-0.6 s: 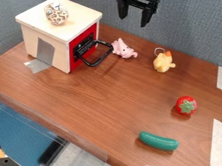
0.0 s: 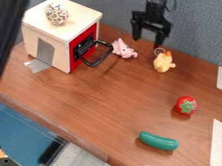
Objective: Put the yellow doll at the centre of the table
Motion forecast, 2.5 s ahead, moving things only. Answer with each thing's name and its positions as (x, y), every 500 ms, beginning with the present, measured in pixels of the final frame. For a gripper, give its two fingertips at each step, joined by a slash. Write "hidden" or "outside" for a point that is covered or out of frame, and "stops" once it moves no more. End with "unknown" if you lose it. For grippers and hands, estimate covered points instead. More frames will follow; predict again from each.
yellow plush duck: (164, 62) (164, 62) (165, 60) (166, 53) (151, 64) (134, 76)
black robot gripper: (136, 40)/(156, 47) (143, 55)/(161, 63) (149, 63)/(162, 69) (151, 60)/(156, 62) (134, 72)/(139, 74) (118, 79)/(127, 84)

